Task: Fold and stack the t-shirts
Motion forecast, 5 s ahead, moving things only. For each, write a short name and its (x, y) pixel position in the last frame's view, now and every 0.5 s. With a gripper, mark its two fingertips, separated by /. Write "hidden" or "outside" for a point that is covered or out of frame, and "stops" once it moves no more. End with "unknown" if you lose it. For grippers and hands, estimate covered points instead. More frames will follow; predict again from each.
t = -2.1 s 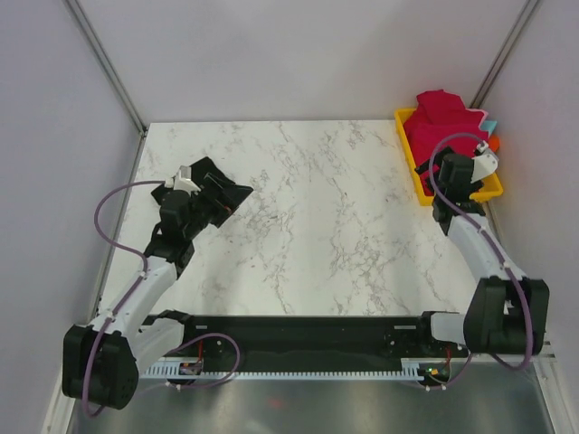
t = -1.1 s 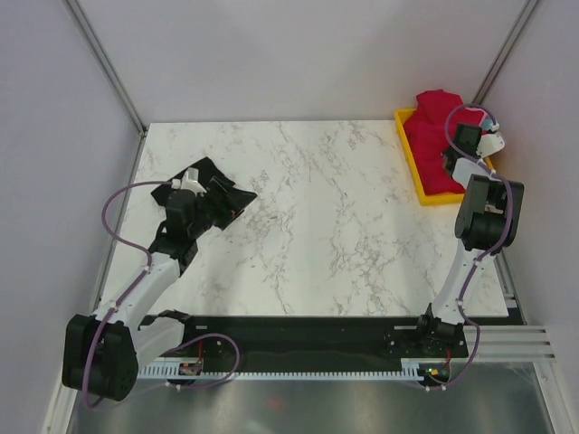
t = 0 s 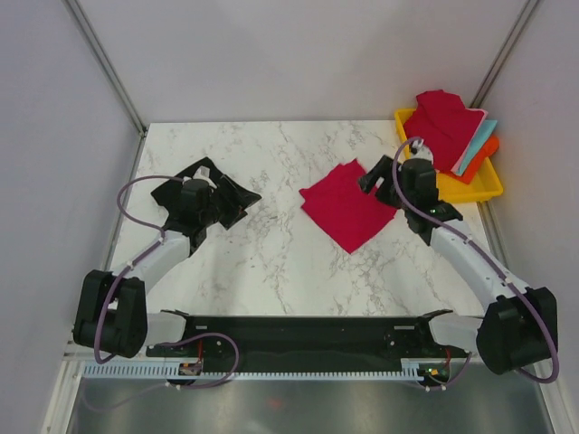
red t-shirt: (348, 205) (347, 204) (346, 204) (346, 204) (348, 205) (311, 219) (321, 227) (324, 228) (327, 229) (327, 229) (317, 226)
robot's left gripper: (246, 211)/(259, 196) (246, 208)/(260, 195) (208, 213)/(215, 196) (229, 205)/(240, 190) (236, 206)/(247, 192) (243, 205)/(255, 192) (252, 207)/(265, 195) (280, 212)/(297, 204) (278, 217)/(297, 209) (258, 214)/(275, 206) (259, 207)/(259, 207)
robot's right gripper: (360, 178)/(379, 188) (343, 196)/(359, 200) (327, 201)/(346, 203) (306, 216)/(324, 212) (308, 215)/(308, 215) (307, 203)/(307, 203) (354, 181)/(354, 181) (359, 183)/(383, 191) (358, 196)/(381, 205) (360, 206)/(384, 218) (367, 209)/(388, 224)

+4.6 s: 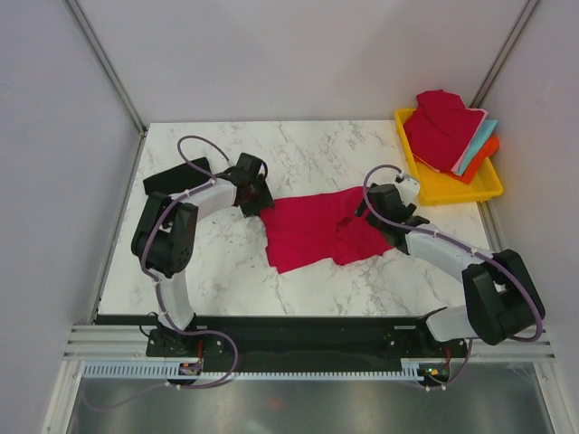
red t-shirt: (327, 229) (315, 225) (290, 221) (289, 221) (293, 219) (308, 212) (323, 205) (333, 222) (321, 222) stops
robot's left gripper: (259, 213)/(273, 207) (254, 207)/(254, 207) (230, 207)/(230, 207) (230, 209)/(230, 209) (231, 208)/(231, 208) (236, 194)/(236, 194) (214, 185)/(214, 185) (216, 186)/(216, 186) (214, 207)/(230, 186) (207, 227)/(225, 210) (209, 256)/(221, 246)
robot's right gripper: (362, 208)/(385, 220) (366, 210)/(387, 224) (341, 223)/(359, 234) (346, 230)/(347, 231) (354, 224)/(354, 224) (403, 189)/(403, 189) (446, 171)/(446, 171) (433, 165)/(433, 165) (393, 160)/(409, 176) (385, 206)/(399, 217) (385, 204)/(398, 215)

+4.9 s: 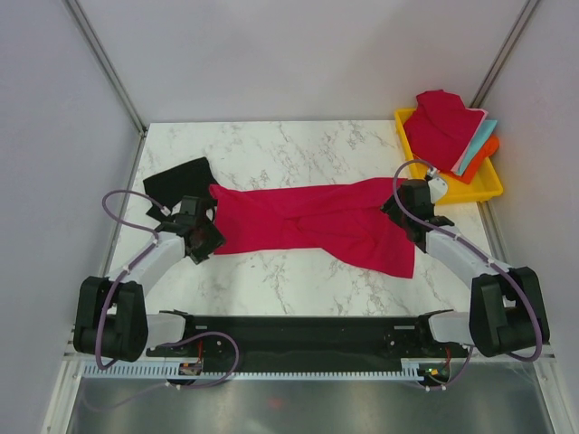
robot's left gripper: (208, 255)/(222, 244) (214, 255)/(219, 252) (215, 247)/(215, 247) (211, 241)/(219, 236) (214, 250)/(224, 242) (218, 245)/(218, 245) (218, 238)/(218, 238) (222, 245)/(223, 244) (223, 245)/(223, 245) stops

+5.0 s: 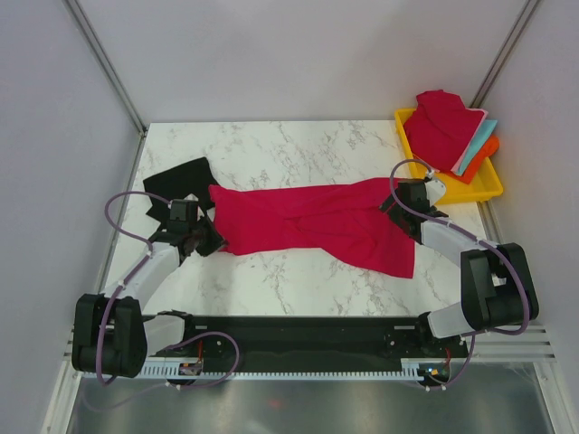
robot's left gripper: (227, 242)/(227, 242) (225, 234)/(225, 234) (221, 213)/(221, 213) (218, 210)/(218, 210) stops
robot's right gripper: (386, 206)/(403, 220) (402, 198)/(414, 209) (402, 203)/(408, 210) (402, 200)/(409, 208) (403, 197)/(410, 205) (407, 205)/(408, 205) (412, 197)/(412, 197) (412, 208)/(412, 208) (408, 208)/(415, 217) (406, 206)/(413, 214) (409, 208)/(409, 208)

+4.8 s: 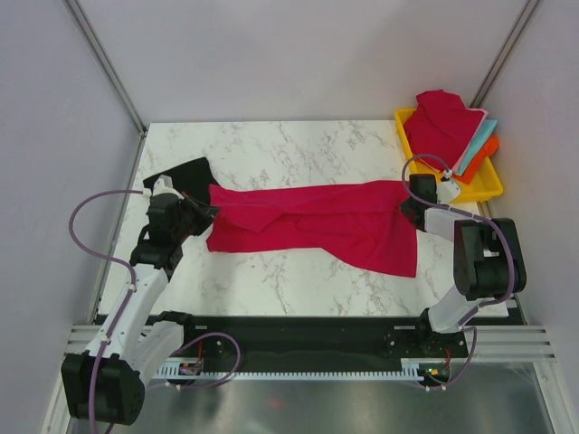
red t-shirt: (322, 223) (322, 223) (325, 225) (337, 236) (337, 271) (306, 160) (310, 123) (313, 157) (314, 179) (316, 187) (317, 181)
robot's left gripper: (217, 208)/(217, 208) (217, 208)/(217, 208) (208, 171)/(208, 171) (133, 175)/(133, 175) (140, 133)/(140, 133) (200, 47)/(200, 47) (210, 49)/(210, 49) (226, 166)/(226, 166) (221, 223)/(221, 223) (215, 226)/(215, 226) (214, 197)/(214, 197)
robot's right gripper: (408, 207)/(410, 210) (411, 199)/(411, 199) (419, 155)/(419, 155) (557, 182)/(557, 182) (557, 171)/(557, 171) (433, 96)/(433, 96) (410, 104)/(410, 104) (404, 182)/(404, 182) (420, 216)/(420, 216) (426, 233)/(426, 233) (426, 211)/(426, 211)

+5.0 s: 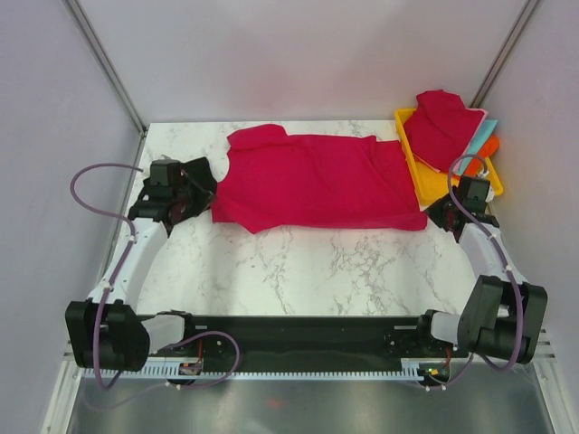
red t-shirt: (317, 181) (317, 176) (317, 173) (317, 173) (317, 173) (317, 173) (317, 173) (317, 173) (310, 175) (303, 178) (303, 178)
folded black t-shirt: (184, 191) (184, 191) (184, 191) (183, 191) (178, 193) (173, 195) stops
robot's left gripper: (214, 197)/(214, 197) (218, 167)/(218, 167) (223, 147)/(226, 141) (216, 162)/(229, 143) (201, 199)/(214, 182) (168, 222)/(178, 205) (209, 218)/(220, 205) (219, 219)/(231, 205) (209, 207)/(209, 207) (201, 214)/(201, 214) (201, 214)/(201, 214)
robot's right gripper: (426, 211)/(426, 211) (422, 190)/(422, 190) (420, 179)/(420, 180) (412, 170)/(424, 185) (391, 204)/(399, 211) (390, 207)/(398, 214) (405, 213)/(410, 220) (402, 212)/(407, 219) (400, 212)/(407, 220) (394, 218)/(401, 226) (399, 217)/(399, 217)

